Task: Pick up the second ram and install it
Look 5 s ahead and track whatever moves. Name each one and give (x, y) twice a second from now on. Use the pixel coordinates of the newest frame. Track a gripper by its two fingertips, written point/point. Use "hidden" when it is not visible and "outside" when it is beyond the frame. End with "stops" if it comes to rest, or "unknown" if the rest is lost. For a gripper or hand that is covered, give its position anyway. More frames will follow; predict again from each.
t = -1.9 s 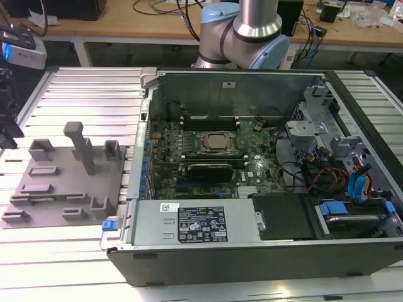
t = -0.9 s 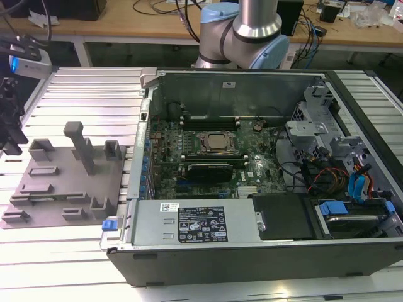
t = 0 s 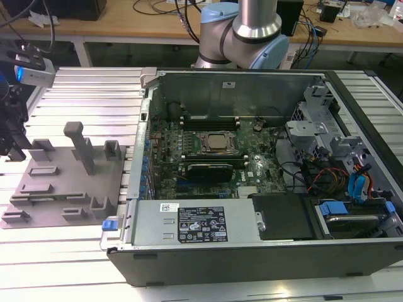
gripper: (22, 152)/(17, 160) (23, 154)/(19, 163) (24, 157)/(20, 165) (25, 159)/(21, 167) (26, 160)/(22, 168) (28, 162)/(23, 170) (29, 164)/(25, 172) (31, 168)/(27, 176) (32, 174)/(28, 182) (33, 177)/(29, 185) (34, 179)/(30, 187)

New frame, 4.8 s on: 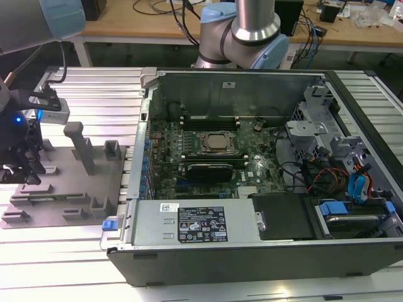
gripper: (34, 178)/(30, 186) (35, 180)/(31, 188) (35, 181)/(32, 189) (36, 182)/(32, 190) (37, 183)/(33, 191) (37, 184)/(34, 192) (39, 186)/(35, 194) (39, 195)/(35, 203) (41, 198)/(38, 207) (43, 201)/(40, 209) (44, 201)/(41, 209)

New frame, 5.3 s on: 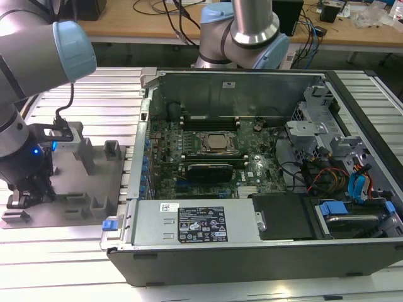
green RAM stick: (48, 197) (48, 197) (47, 196) (46, 196) (45, 195) (41, 190) (38, 187) (34, 182) (29, 176) (24, 169) (19, 163)
gripper: (43, 203)/(41, 207) (42, 204)/(42, 205) (42, 204)/(42, 205) (42, 204)/(42, 205) (40, 200)/(40, 201) (37, 195)/(36, 196) (34, 191)/(34, 192) (31, 186)/(31, 187) (26, 179)/(25, 179) (22, 173)/(22, 174) (17, 165)/(17, 166)

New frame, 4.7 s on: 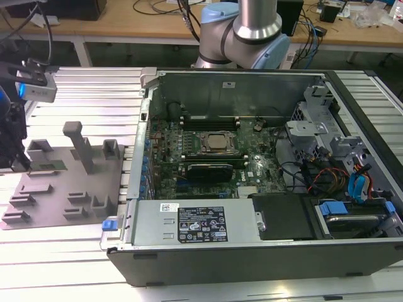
green RAM stick: (21, 167) (17, 161) (13, 156) (8, 151) (4, 145) (0, 138) (0, 127) (0, 116) (0, 107) (0, 99) (0, 92)
gripper: (20, 170)/(20, 171) (16, 164)/(15, 164) (12, 158)/(12, 159) (7, 151)/(7, 152) (4, 146)/(3, 147) outside outside outside outside outside outside

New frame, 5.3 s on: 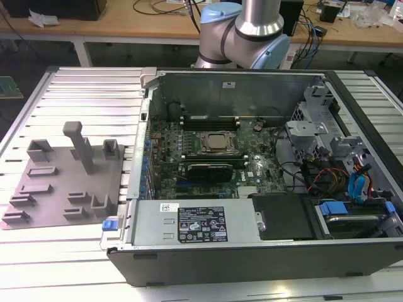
green RAM stick: (0, 88) (0, 88) (0, 88) (0, 87) (13, 87) (28, 86) (44, 86) (66, 85) (88, 84) (106, 83) (122, 83)
gripper: outside outside outside (8, 86)/(8, 87) (23, 86)/(23, 86) (40, 85)/(40, 86) (58, 85)/(57, 85) (81, 84)/(81, 84) (98, 83)/(98, 84) (114, 83)/(114, 83) (126, 82)/(126, 82)

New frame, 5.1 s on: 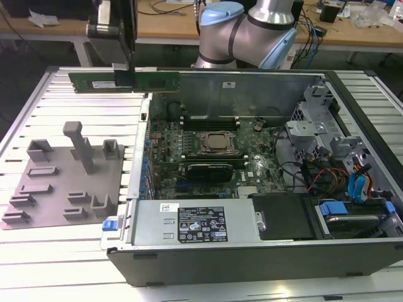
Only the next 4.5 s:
green RAM stick: (125, 82) (139, 80) (154, 78) (168, 76) (178, 77) (182, 83) (186, 89) (190, 95) (193, 99) (196, 101)
gripper: (129, 82)/(129, 82) (147, 80)/(147, 81) (163, 78)/(163, 78) (171, 74)/(171, 74) (183, 80)/(183, 80) (188, 86)/(188, 86) (190, 93)/(190, 94) (191, 98)/(191, 98) (192, 103)/(192, 104) (194, 103)/(194, 104)

